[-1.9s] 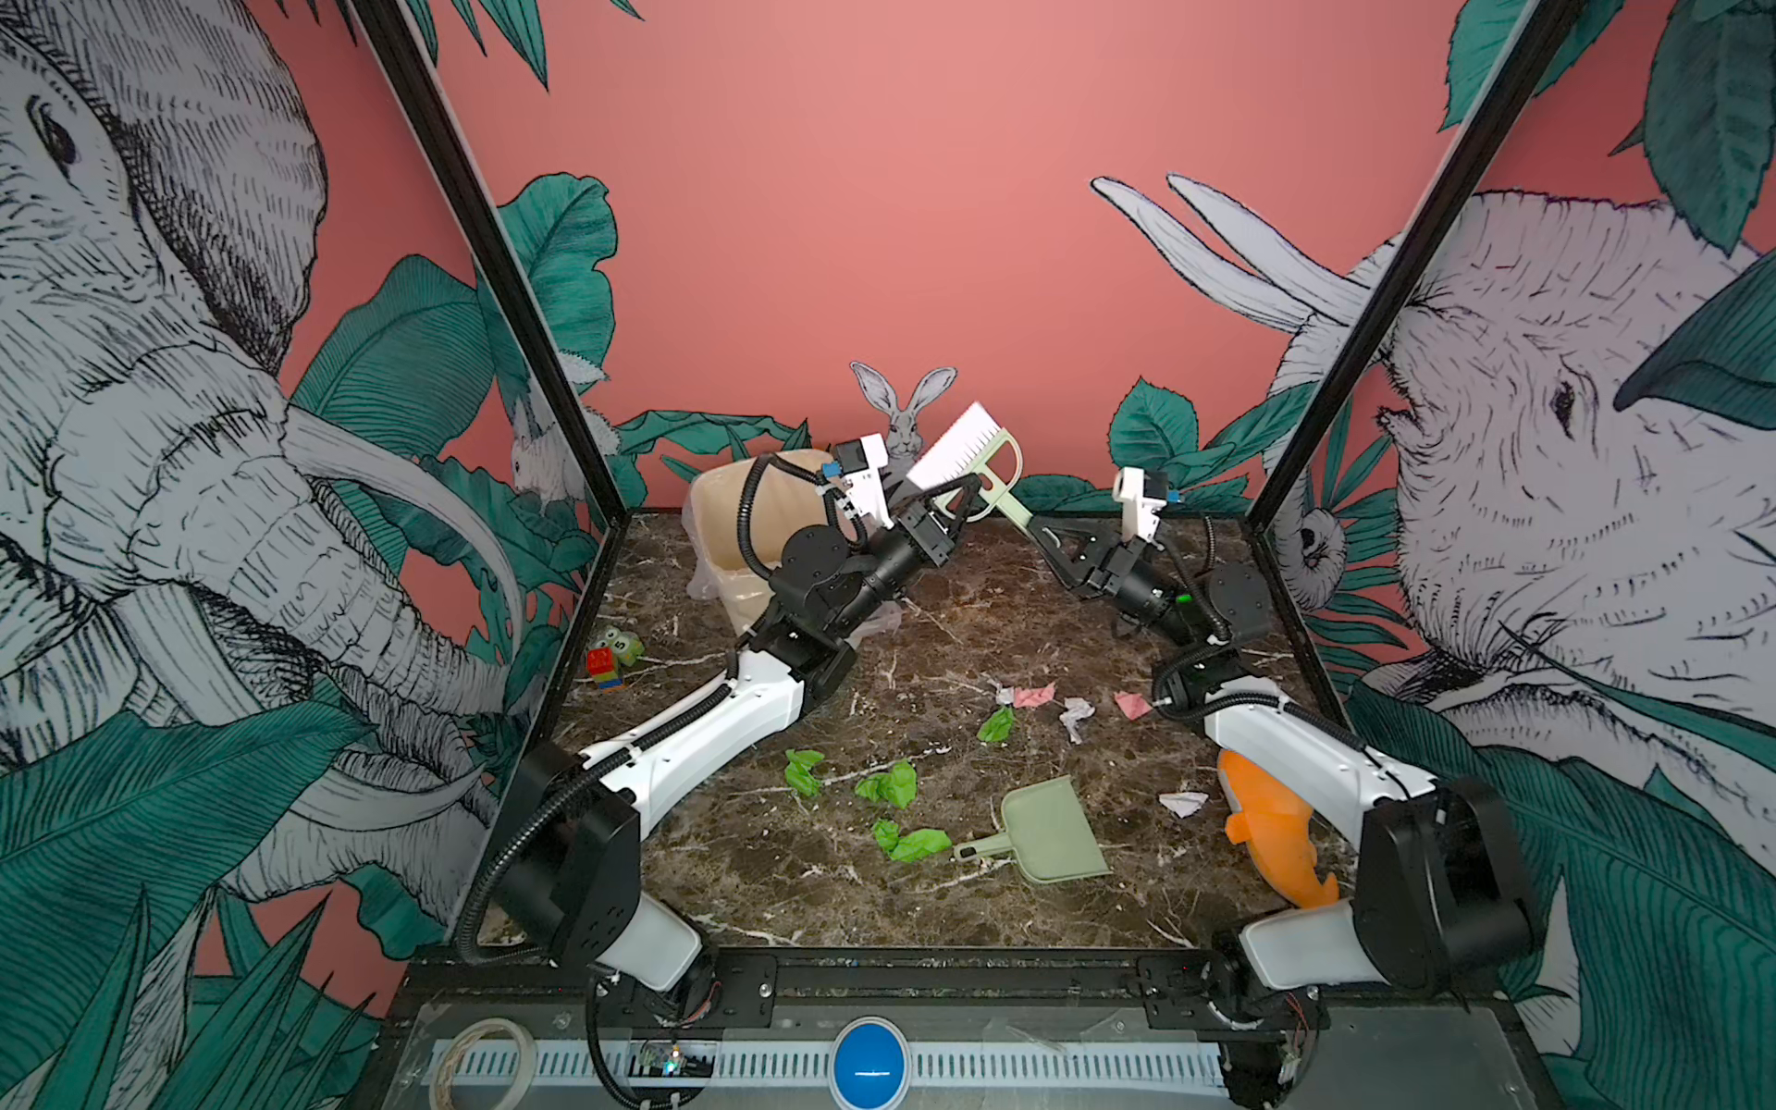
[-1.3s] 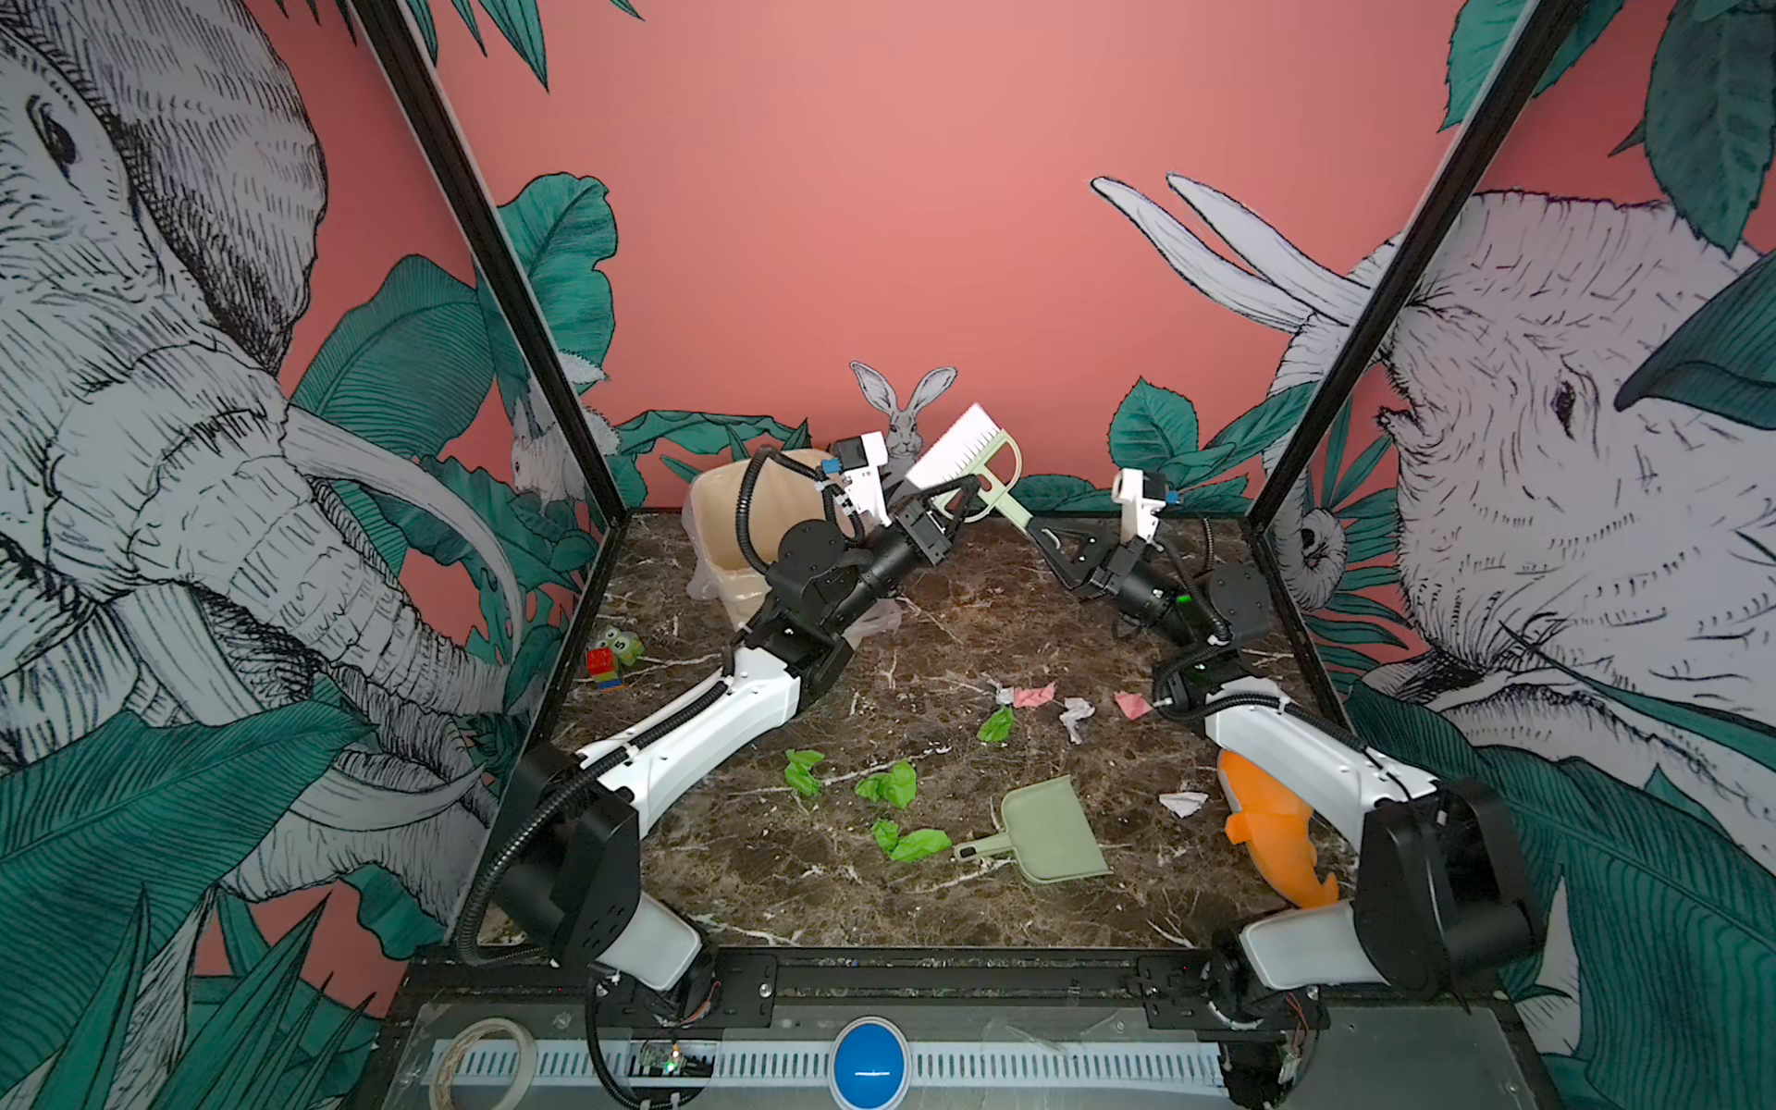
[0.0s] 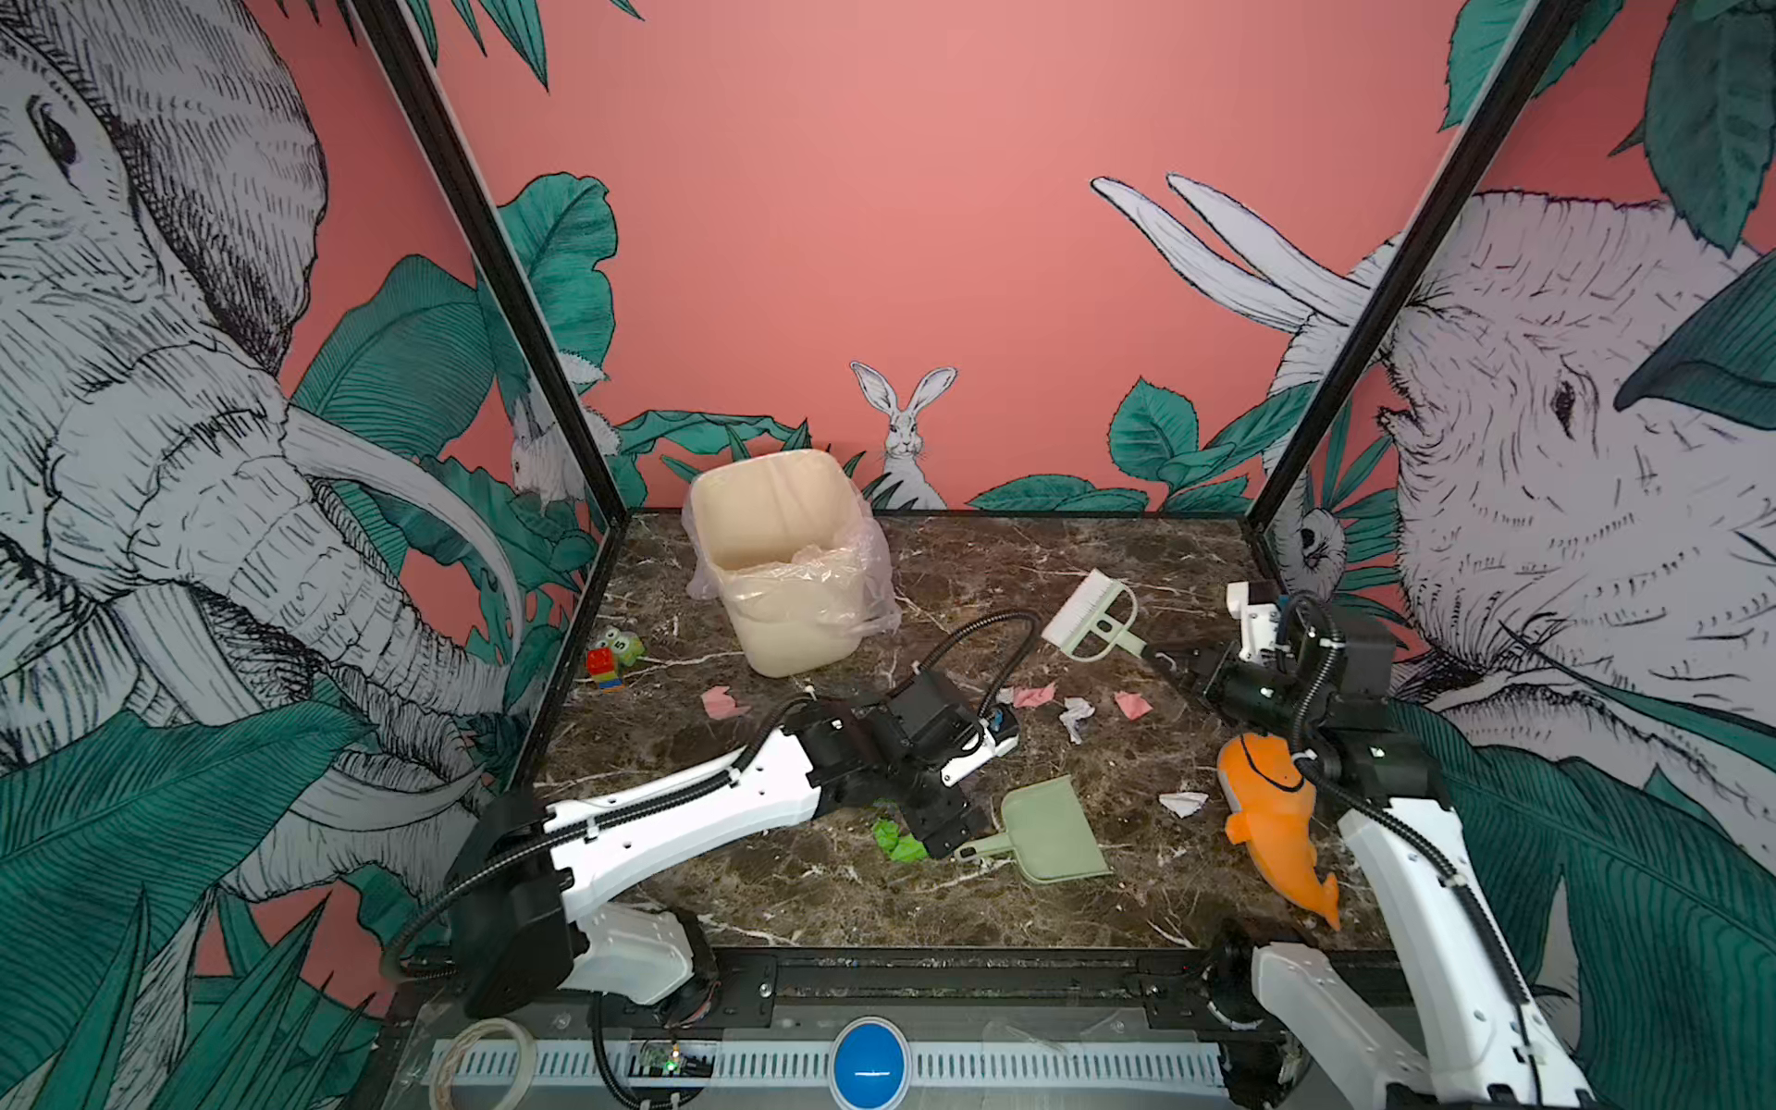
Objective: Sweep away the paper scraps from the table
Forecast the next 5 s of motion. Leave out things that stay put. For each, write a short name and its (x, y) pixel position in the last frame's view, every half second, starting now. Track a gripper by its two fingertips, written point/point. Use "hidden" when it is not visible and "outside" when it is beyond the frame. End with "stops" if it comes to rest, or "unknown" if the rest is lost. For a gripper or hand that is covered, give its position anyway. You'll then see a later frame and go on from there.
pale green hand brush: (1104, 624) (1118, 655) (1118, 655) (1120, 652) (1121, 649) (1121, 649) (1121, 649) (1121, 649) (1121, 649) (1119, 656) (1149, 667)
pale green dustpan: (1043, 832) (1043, 832) (1043, 832) (1043, 832) (1043, 832) (1043, 832) (1043, 830) (1042, 823) (1039, 817) (1038, 800) (1033, 788)
robot's left gripper: (941, 766)/(979, 831) (971, 811)/(993, 878) (975, 827)/(994, 883) (975, 833)/(991, 874) (967, 839)/(980, 874) (977, 834)/(988, 864) (975, 839)/(985, 865) (973, 839)/(981, 859) (972, 841)/(977, 852) (972, 828)/(976, 838) (966, 816)/(970, 825)
robot's right gripper: (1145, 652)/(1146, 653) (1160, 685)/(1161, 686) (1162, 685)/(1163, 686) (1164, 676)/(1165, 677) (1165, 677)/(1165, 678) (1164, 677)/(1165, 678) (1163, 677)/(1164, 678) (1163, 677)/(1164, 678) (1163, 677)/(1164, 678) (1162, 681)/(1163, 682) (1184, 675)/(1185, 676)

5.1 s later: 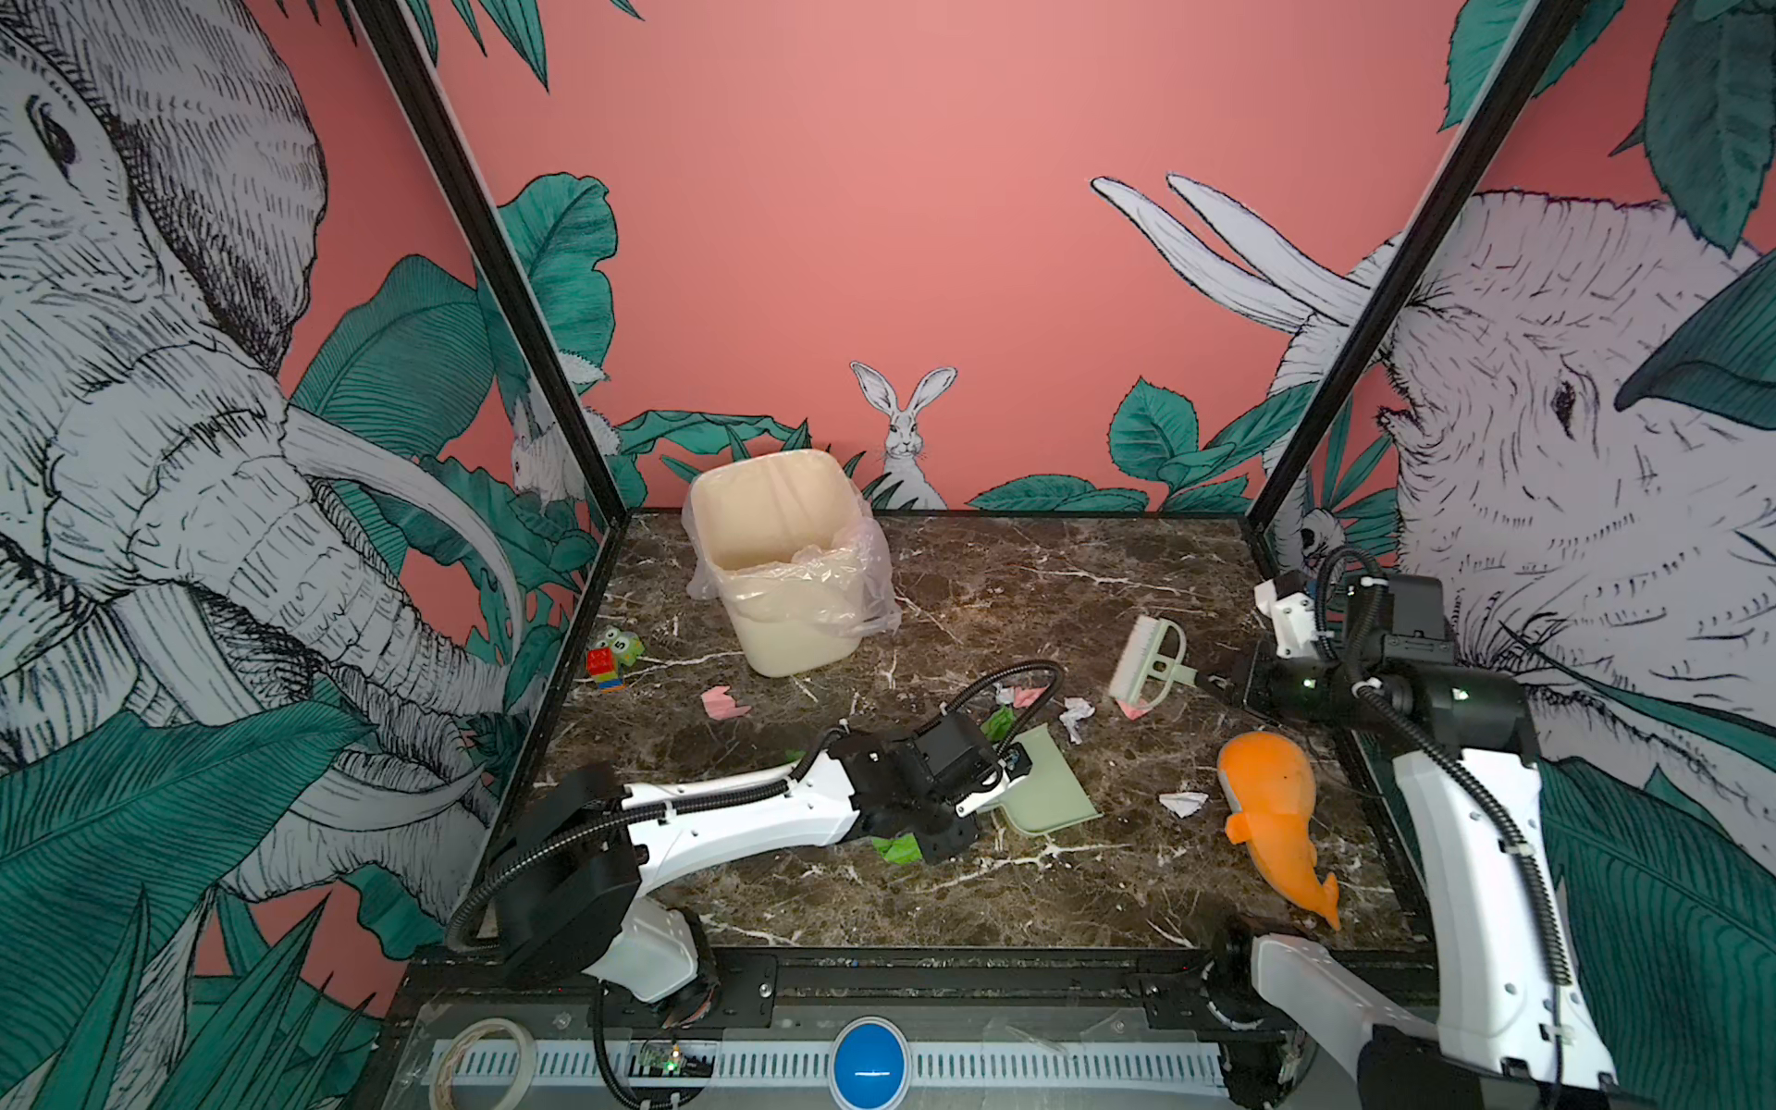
pale green hand brush: (1157, 669) (1174, 702) (1191, 735) (1207, 769) (1188, 772) (1150, 758) (1147, 773) (1142, 792) (1142, 794) (1112, 791) (1087, 789)
white paper scrap: (1182, 802) (1182, 802) (1182, 802) (1182, 802) (1177, 802) (1126, 798) (1110, 796) (1103, 795) (1094, 794) (1080, 789) (1054, 786)
robot's right gripper: (1197, 678)/(1199, 679) (1214, 749)/(1216, 748) (1214, 760)/(1217, 759) (1205, 751)/(1207, 751) (1191, 763)/(1193, 763) (1151, 756)/(1153, 756) (1162, 772)/(1164, 772) (1148, 783)/(1151, 783) (1152, 784)/(1154, 784) (1129, 783)/(1131, 782) (1086, 781)/(1088, 780)

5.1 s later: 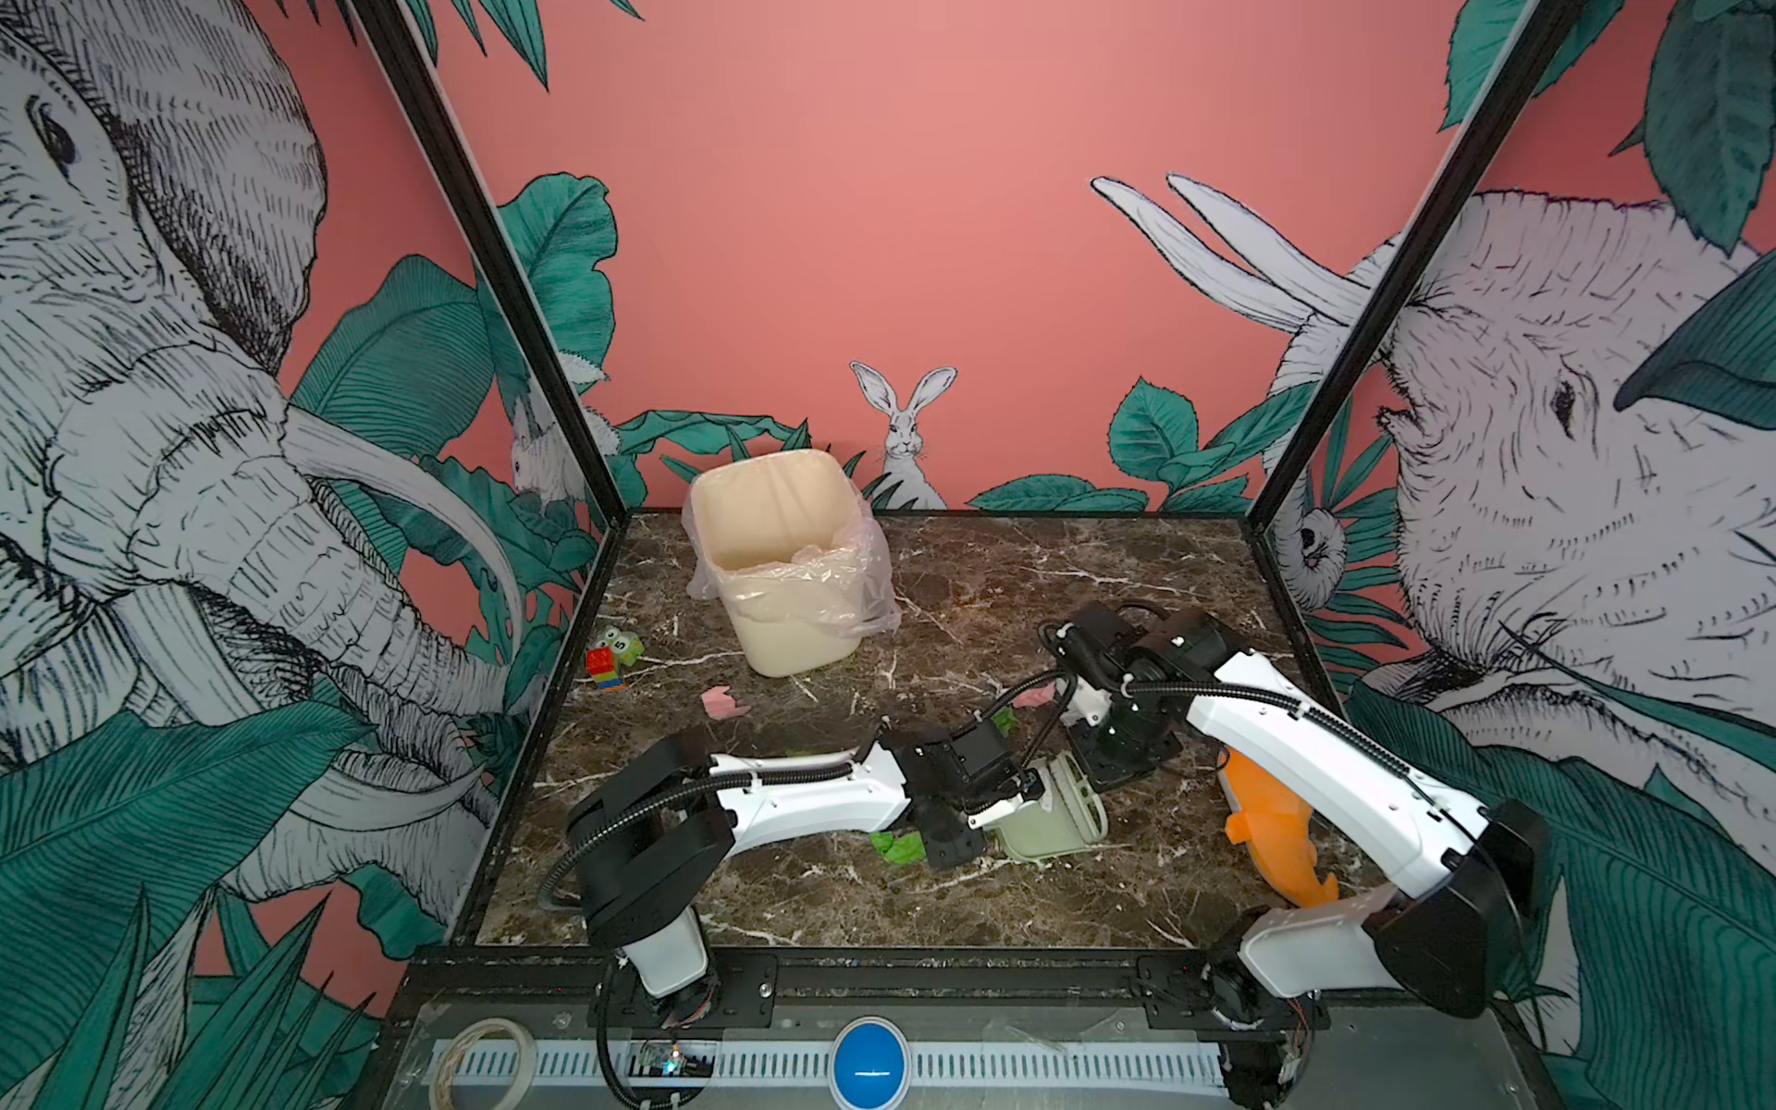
pale green hand brush: (1082, 788) (1143, 752) (1136, 738) (1129, 724) stops
pale green dustpan: (1027, 816) (1021, 802) (992, 715) (963, 627) (847, 577) (761, 533) (745, 511) (750, 499) (761, 487) stops
white paper scrap: (1049, 785) (1035, 774) (1000, 695) (966, 616) (848, 569) (777, 541) hidden hidden hidden hidden hidden
robot's left gripper: (962, 833)/(966, 842) (952, 824)/(956, 834) (945, 767)/(950, 776) (897, 688)/(906, 695) (793, 637)/(803, 642) (700, 608)/(711, 610) (705, 573)/(716, 577) (691, 551)/(701, 557) (697, 543)/(703, 552) (703, 533)/(707, 542) (706, 527)/(711, 537)
robot's right gripper: (1098, 781)/(1100, 780) (1158, 751)/(1160, 750) (1170, 738)/(1172, 738) (1148, 724)/(1150, 723) stops

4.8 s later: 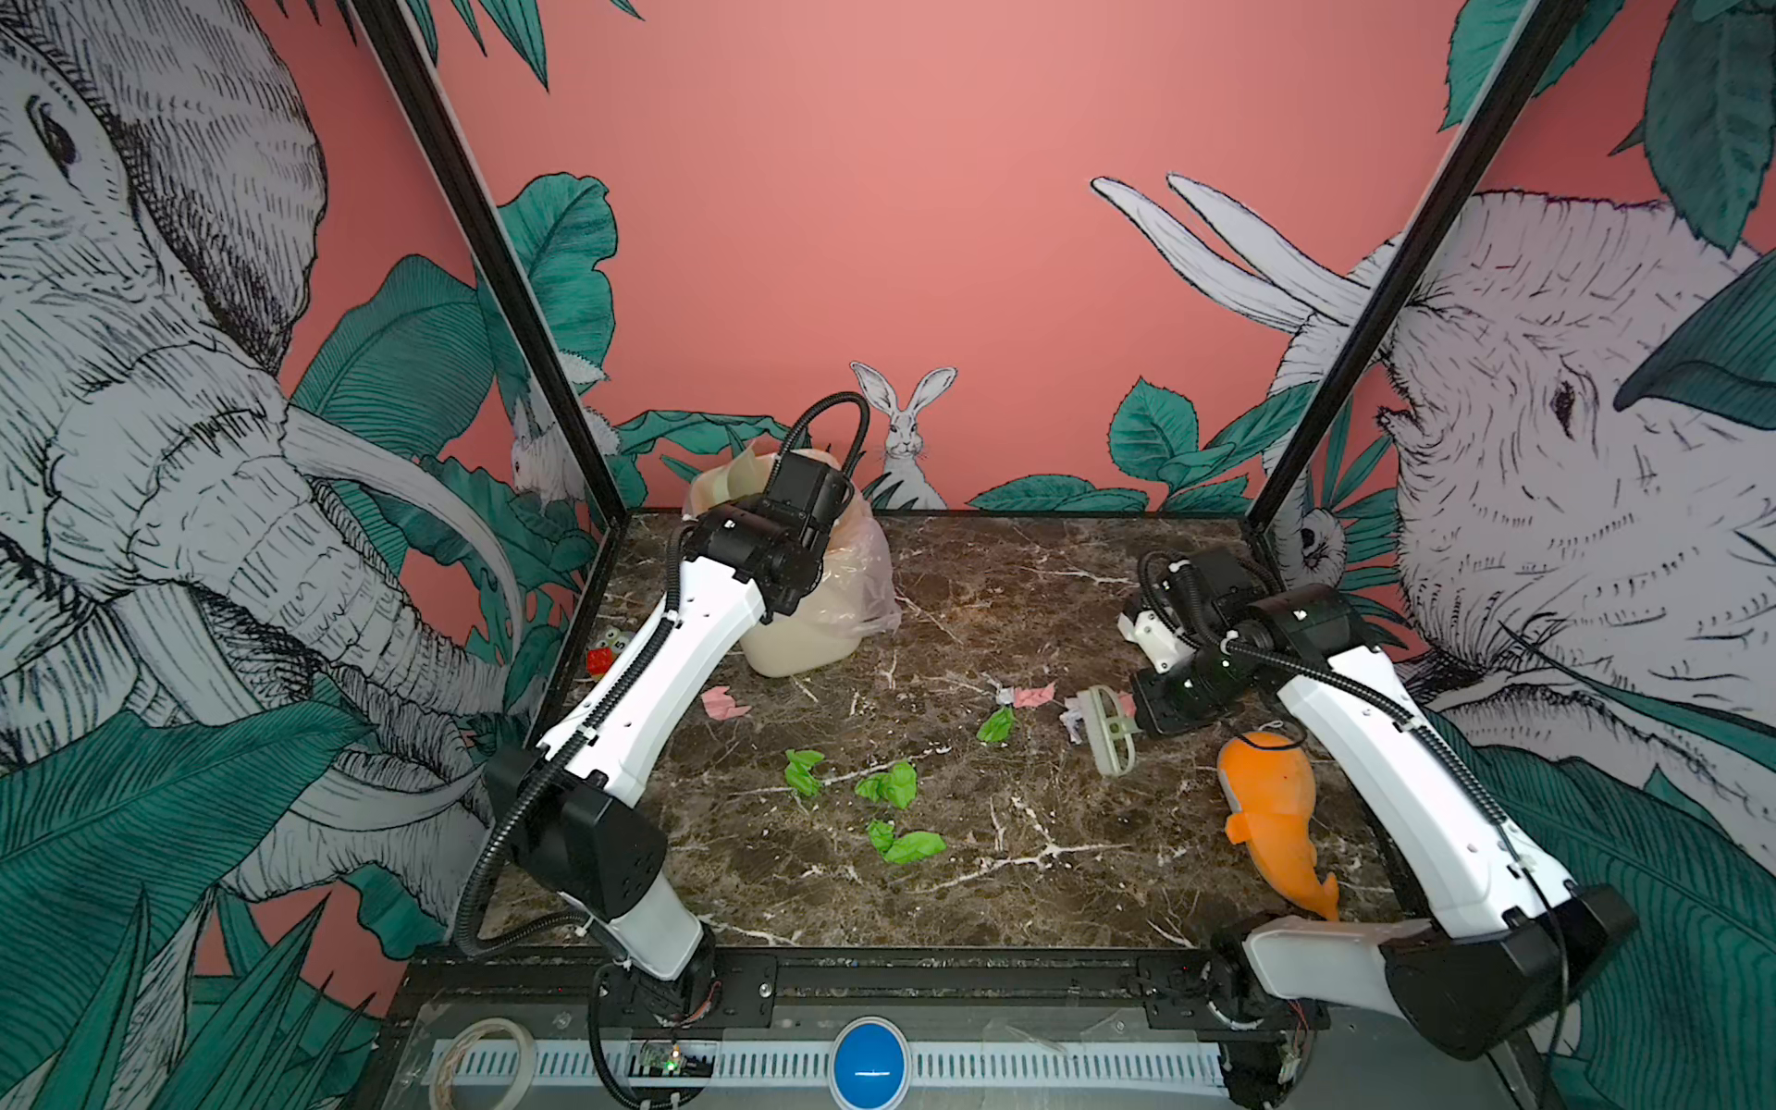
pale green hand brush: (1116, 721) (1116, 727) (1120, 719) (1140, 702) (1170, 687) (1156, 701) (1150, 710) (1148, 716) (1134, 719) (1118, 726) (1105, 727)
pale green dustpan: (763, 491) (790, 461) (866, 525) (941, 650) (1000, 759) (1012, 799) (1005, 814) stops
pink paper scrap: (1132, 705) (1132, 705) (1132, 705) (1132, 705) (1132, 705) (1126, 709) (1106, 721) (1085, 733) (1085, 733) (1078, 738) (1068, 746)
grey paper scrap: (1077, 716) (1077, 716) (1077, 716) (1077, 716) (1077, 716) (1077, 716) (1069, 720) (1060, 724) (1060, 724) (1053, 729) (1043, 735)
robot's left gripper: (703, 535)/(706, 544) (729, 507)/(736, 515) (814, 558)/(823, 566) (889, 740)/(895, 748) (940, 804)/(945, 812) (949, 832)/(953, 840) (942, 844)/(947, 853) (928, 852)/(932, 861) (934, 851)/(938, 860) stops
robot's right gripper: (1138, 722)/(1140, 721) (1138, 727)/(1140, 727) (1140, 713)/(1142, 713) (1152, 694)/(1154, 693) (1173, 665)/(1175, 664) (1158, 683)/(1159, 682) (1130, 715)/(1132, 713) (1146, 701)/(1148, 700) (1135, 698)/(1136, 697) (1107, 720)/(1109, 719) (1106, 710)/(1107, 709)

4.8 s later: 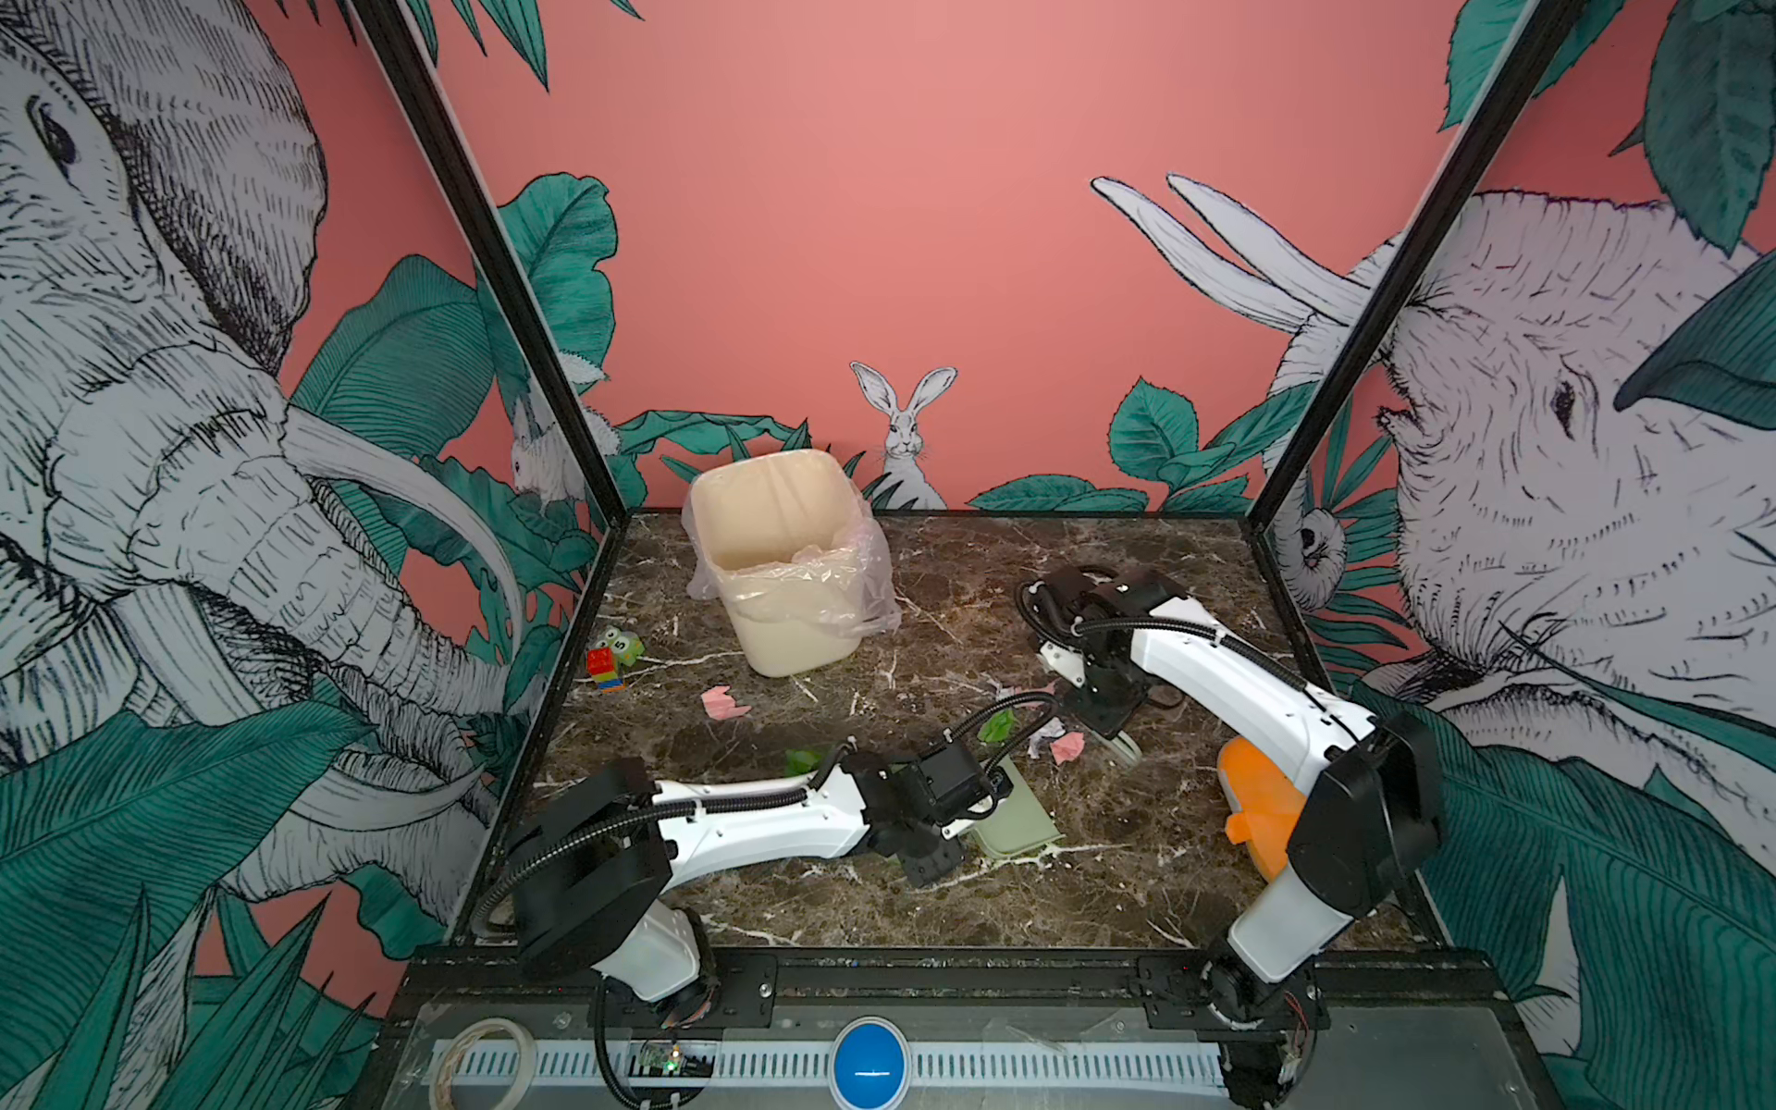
pale green hand brush: (1110, 730) (1098, 723) (1083, 735) (1079, 742) (1059, 758) (1061, 761) (1064, 758) (1035, 767) (1049, 762) (1102, 710) (1100, 721)
pale green dustpan: (1002, 816) (999, 814) (999, 815) (999, 816) (999, 816) (1003, 814) (1005, 813) (1007, 813) (1007, 813) (1007, 784) (986, 693)
pink paper scrap: (1068, 746) (1068, 744) (1059, 757) (1054, 768) (1045, 792) (1041, 810) (1035, 814) (1030, 820) (1030, 824) (1030, 795) (1013, 704)
grey paper scrap: (1043, 735) (1043, 735) (1035, 744) (1027, 750) (1016, 765) (1008, 775) (1005, 777) hidden hidden hidden (968, 655)
robot's left gripper: (937, 840)/(942, 849) (939, 835)/(943, 843) (938, 841)/(943, 850) (937, 842)/(942, 851) (937, 843)/(942, 851) (941, 841)/(946, 849) (940, 844)/(945, 852) (940, 845)/(944, 853) (945, 842)/(950, 850) (943, 822)/(948, 830) (921, 747)/(928, 755)
robot's right gripper: (1111, 718)/(1113, 717) (1097, 709)/(1098, 708) (1080, 718)/(1081, 717) (1085, 727)/(1086, 726) (1064, 746)/(1065, 745) (1064, 753)/(1065, 751) (1066, 742)/(1068, 741) (1035, 756)/(1036, 755) (1053, 751)/(1055, 750) (1120, 701)/(1122, 700) (1120, 721)/(1122, 721)

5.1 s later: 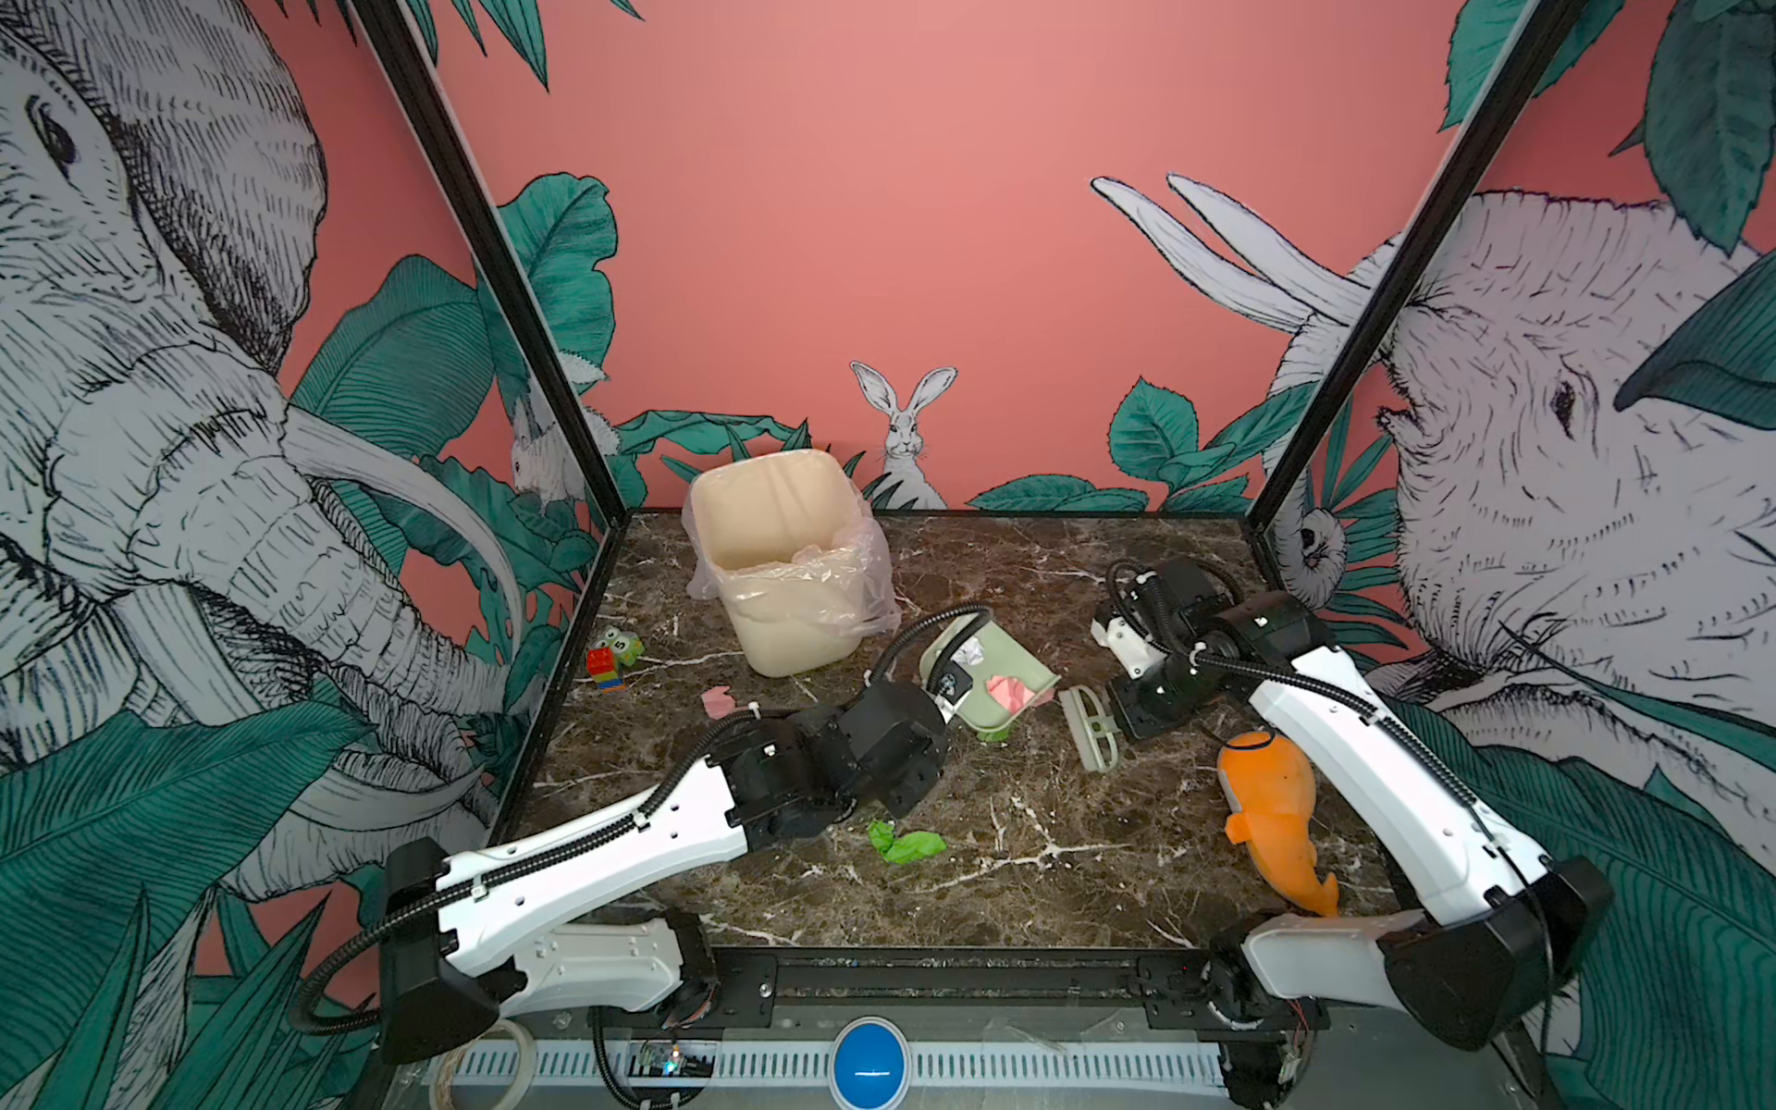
pale green dustpan: (982, 680) (912, 573) (786, 525) (741, 511) (757, 493) (772, 487) (773, 493) (764, 500) (766, 499) (776, 494) (797, 494)
pink paper scrap: (1010, 691) (937, 582) (811, 528) (768, 514) hidden hidden hidden hidden hidden hidden hidden
grey paper scrap: (968, 655) (885, 548) hidden hidden hidden hidden hidden hidden hidden hidden hidden
robot's left gripper: (917, 732)/(925, 740) (854, 647)/(864, 652) (747, 600)/(758, 602) (710, 579)/(720, 581) (707, 546)/(717, 550) (705, 548)/(713, 554) (712, 551)/(717, 559) (702, 537)/(705, 545) (700, 524)/(702, 532) (702, 539)/(709, 546) (739, 568)/(748, 575)

